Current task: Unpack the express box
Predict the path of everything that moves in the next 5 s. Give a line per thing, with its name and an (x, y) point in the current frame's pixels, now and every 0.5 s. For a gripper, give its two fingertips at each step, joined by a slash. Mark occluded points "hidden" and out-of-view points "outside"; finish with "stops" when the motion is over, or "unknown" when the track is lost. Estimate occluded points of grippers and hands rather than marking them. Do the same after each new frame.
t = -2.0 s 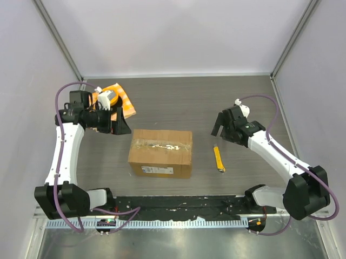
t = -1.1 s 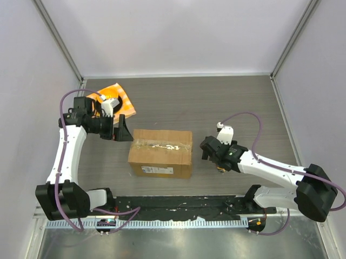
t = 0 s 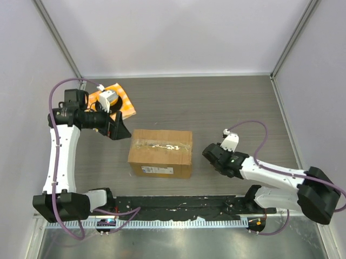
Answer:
yellow utility knife: hidden (190, 130) (165, 150) (155, 152) (150, 155) (153, 148) (159, 132) (160, 128) (159, 131) stops
robot's left gripper: (119, 127)/(131, 135) (128, 120)/(135, 142) (142, 131)/(142, 155) (144, 135)/(143, 155) (145, 148)/(144, 151) (145, 149)/(145, 151) (154, 142)/(155, 143) (155, 143)/(155, 144) (155, 145)/(155, 147) stops
robot's right gripper: (216, 158)/(220, 159) (187, 132)/(192, 132) (164, 151)/(167, 151) (154, 153)/(157, 153) (149, 156)/(152, 156) (151, 144)/(161, 139) (171, 144)/(181, 130) (154, 139)/(163, 126) (151, 139)/(156, 127) (149, 135)/(152, 125) (148, 138)/(149, 135)

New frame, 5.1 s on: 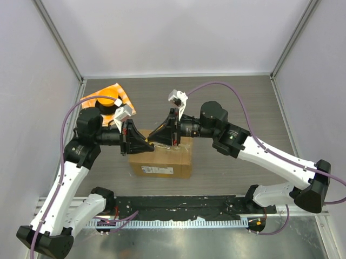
yellow utility knife: (159, 132) (174, 121) hidden hidden hidden hidden hidden hidden hidden hidden hidden
robot's left gripper: (154, 147)/(154, 148) (139, 134)/(148, 151) (125, 149)/(133, 168) (122, 142)/(133, 158) (128, 134)/(138, 147) (127, 124)/(137, 139) (132, 117)/(142, 127) (137, 123)/(142, 129) (140, 126)/(142, 129) stops
robot's right gripper: (148, 138)/(149, 136) (165, 123)/(167, 121) (177, 110)/(180, 109) (184, 125)/(186, 123) (185, 139)/(188, 137) (185, 116)/(188, 115) (154, 120)/(157, 119) (148, 120)/(151, 118) stops

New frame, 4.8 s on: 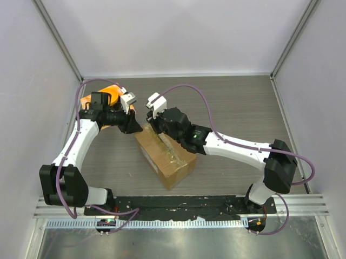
robot's right gripper: (148, 118)/(150, 117) (148, 120)/(150, 118) (148, 120)/(150, 119) (153, 126)/(155, 125) (152, 126)/(154, 125) (151, 130)/(154, 128) (151, 130)/(153, 128) (148, 129)/(151, 127) (151, 131)/(154, 129) (158, 138)/(160, 136) (162, 146)/(164, 144)

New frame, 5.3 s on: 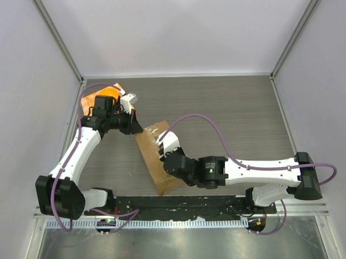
taped cardboard box: (162, 158) (160, 158) (159, 158) (158, 160) (158, 164) (158, 162) (158, 150) stops
robot's left gripper: (141, 129)/(141, 129) (140, 129)/(140, 129) (139, 128)/(139, 128) (138, 128)/(138, 128) (129, 119)/(140, 123) (145, 118)/(150, 131) (149, 116)/(154, 127) (149, 119)/(152, 124) (148, 118)/(150, 122) (145, 118)/(151, 125) (145, 119)/(145, 119)
robot's right gripper: (164, 156)/(166, 154) (165, 160)/(167, 158) (165, 162)/(167, 160) (166, 165)/(168, 163) (167, 173)/(169, 172) (164, 162)/(167, 160) (162, 148)/(164, 146) stops

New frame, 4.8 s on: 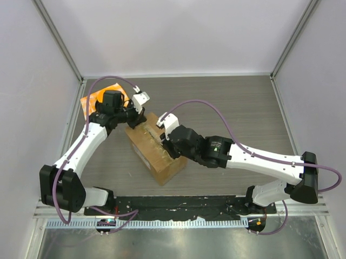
taped cardboard box: (157, 149) (156, 150) (154, 148) (152, 136) (159, 133) (161, 134) (162, 134) (160, 135) stops
yellow utility knife: hidden hidden hidden hidden hidden (228, 134) (216, 115) (209, 119) (206, 121) (206, 124) (205, 128)
robot's left gripper: (145, 119)/(145, 119) (145, 121)/(145, 121) (145, 120)/(145, 120) (131, 111)/(131, 111) (136, 115)/(137, 116) (149, 103)/(159, 117) (166, 112)/(171, 129) (169, 117)/(171, 136) (170, 123)/(171, 142) (170, 123)/(172, 142) (171, 128)/(173, 142)
robot's right gripper: (164, 147)/(166, 145) (165, 152)/(167, 150) (168, 161)/(171, 159) (182, 188)/(184, 186) (185, 169)/(188, 167) (222, 135)/(225, 135) (225, 105)/(227, 105) (203, 117)/(204, 118) (203, 119)/(203, 120) (200, 121)/(201, 122) (199, 125)/(200, 126)

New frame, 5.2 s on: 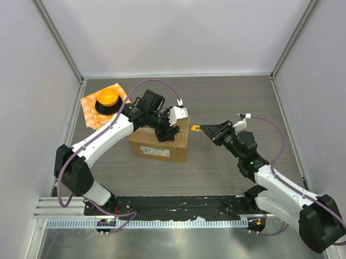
taped cardboard box: (160, 138) (162, 138) (164, 139) (165, 138) (168, 129) (169, 127) (169, 126) (170, 126) (171, 126) (172, 125) (174, 124)
yellow utility knife: (204, 129) (202, 136) (199, 144) (196, 150) (193, 153) (185, 153) (176, 151) (174, 151) (172, 151) (174, 151) (176, 151)
robot's left gripper: (172, 128)/(174, 139) (172, 127)/(174, 135) (170, 126)/(174, 136) (149, 112)/(158, 129) (134, 111)/(149, 119) (138, 109)/(151, 114) (142, 111)/(155, 114) (149, 113)/(155, 115) (151, 113)/(156, 115) stops
robot's right gripper: (200, 127)/(201, 128) (197, 136)/(198, 137) (196, 140)/(197, 141) (194, 154)/(195, 155) (188, 152)/(189, 150) (180, 153)/(181, 150) (170, 151)/(170, 148) (165, 151)/(165, 148) (165, 150)/(165, 147) (165, 149)/(165, 146) (169, 150)/(169, 147)

